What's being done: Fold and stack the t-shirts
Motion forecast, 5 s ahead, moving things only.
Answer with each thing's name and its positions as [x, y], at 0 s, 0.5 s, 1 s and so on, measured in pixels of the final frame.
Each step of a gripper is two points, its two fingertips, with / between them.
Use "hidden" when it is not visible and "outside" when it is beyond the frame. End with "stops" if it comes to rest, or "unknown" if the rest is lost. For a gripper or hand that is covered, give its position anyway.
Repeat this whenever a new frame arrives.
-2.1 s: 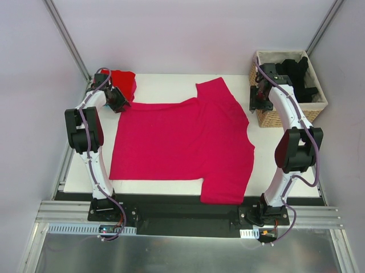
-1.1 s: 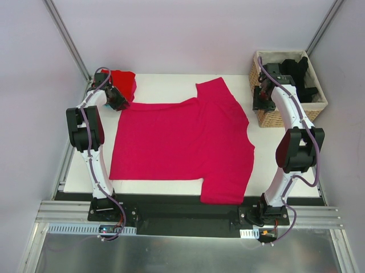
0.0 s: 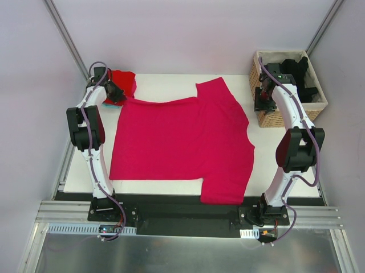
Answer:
robot's left gripper: [125, 98]/[125, 98] [125, 92]/[128, 89] [127, 96]/[130, 93] [139, 102]/[143, 98] [135, 108]/[139, 105] [135, 106]/[139, 102] [134, 104]/[138, 101] [135, 101]/[138, 98] [134, 98]/[137, 95] [135, 94]/[138, 91] [132, 85]/[135, 82]

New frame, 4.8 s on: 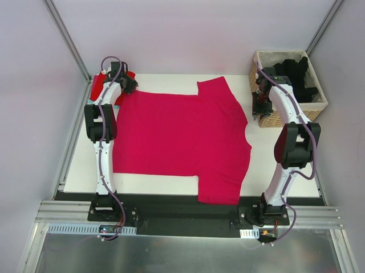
robot's left gripper: [134, 89]/[136, 86] [133, 77]/[135, 74] [137, 86]/[140, 83] [136, 102]/[140, 99] [136, 103]/[139, 101] [136, 104]/[139, 102] [134, 104]/[138, 101] [134, 105]/[137, 102] [133, 105]/[137, 102] [132, 105]/[136, 102] [118, 116]/[121, 112]
robot's right gripper: [256, 119]/[261, 119] [250, 117]/[257, 118] [233, 114]/[234, 114] [238, 120]/[238, 120] [238, 122]/[238, 122] [244, 121]/[244, 121] [246, 119]/[246, 119] [248, 119]/[248, 119] [250, 116]/[250, 116] [251, 112]/[251, 112] [254, 101]/[259, 101]

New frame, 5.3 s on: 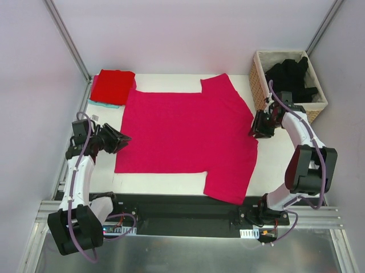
robot's left gripper: [127, 142]/[130, 137] [125, 157]/[129, 152] [125, 170]/[132, 162] [118, 170]/[125, 160] [120, 165]/[125, 155] [122, 162]/[126, 152] [122, 162]/[126, 152] [109, 173]/[114, 164] [112, 179]/[117, 170] [113, 176]/[117, 168] [114, 174]/[117, 166]
robot's right gripper: [249, 134]/[254, 136] [245, 151]/[251, 154] [250, 169]/[258, 173] [251, 175]/[258, 178] [243, 182]/[249, 185] [248, 180]/[254, 182] [246, 179]/[249, 180] [245, 179]/[245, 179] [243, 176]/[243, 176] stops

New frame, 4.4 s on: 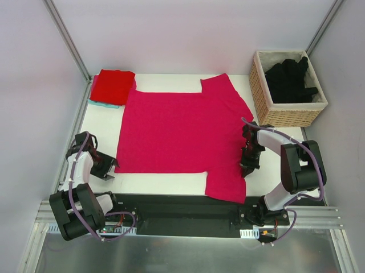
crimson t-shirt: [191, 135] [191, 134] [191, 134] [191, 135] [189, 138] [189, 144] [191, 141] [193, 136] [194, 134] stops
robot's left gripper: [113, 176]/[117, 168] [113, 174]/[117, 166] [115, 172]/[118, 167] [118, 171]/[118, 170] [113, 167]/[114, 166] [113, 177]/[114, 176] [105, 165]/[105, 165] [107, 164]/[108, 163] [109, 152]/[109, 151] [116, 141]/[116, 141] [119, 141]/[119, 140]
robot's right gripper: [243, 176]/[243, 176] [243, 176]/[243, 176] [243, 174]/[243, 174] [243, 172]/[243, 172] [244, 177]/[244, 177] [249, 191]/[249, 191] [256, 169]/[256, 169] [255, 153]/[255, 153] [251, 141]/[251, 141] stops

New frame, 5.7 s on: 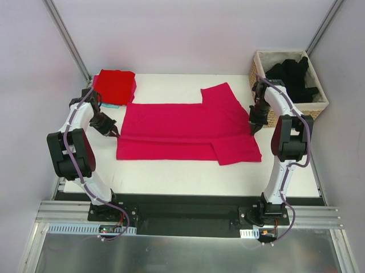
crimson t-shirt: [195, 130] [196, 129] [196, 129] [196, 129] [196, 129] [196, 129] [196, 129] [196, 138] [198, 148] stops
robot's left gripper: [118, 136]/[119, 136] [124, 137]/[124, 136] [123, 136]/[128, 130] [124, 135]/[128, 131] [127, 150]/[127, 149] [132, 149]/[133, 149] [136, 151]/[137, 151] [134, 162]/[134, 162] [126, 174]/[127, 174] [121, 142]/[122, 142] [124, 144]/[125, 143]
robot's right gripper: [253, 135]/[253, 135] [251, 133]/[251, 133] [248, 123]/[256, 125] [247, 120]/[253, 122] [236, 136]/[236, 136] [234, 142]/[234, 142] [232, 145]/[232, 145] [233, 151]/[233, 151] [237, 171]/[237, 171] [247, 147]/[251, 148] [253, 170]/[257, 172]

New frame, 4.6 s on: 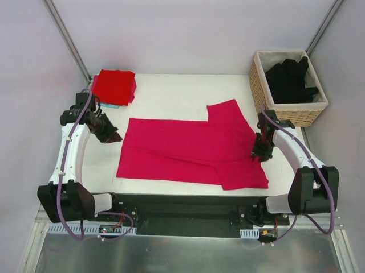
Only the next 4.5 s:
robot's left gripper: [121, 139]/[122, 139] [125, 142]/[126, 141] [126, 142]/[127, 141] [126, 143]/[127, 142] [126, 142]/[127, 141] [127, 140]/[128, 139] [128, 141]/[129, 140] [128, 142]/[129, 141] stops
robot's right gripper: [253, 160]/[257, 161] [255, 173]/[259, 175] [259, 179]/[263, 181] [261, 181]/[261, 181] [263, 161]/[263, 161] [260, 149]/[260, 149] [252, 136]/[252, 136] [243, 130]/[248, 131] [241, 124]/[247, 126] [235, 154]/[240, 156]

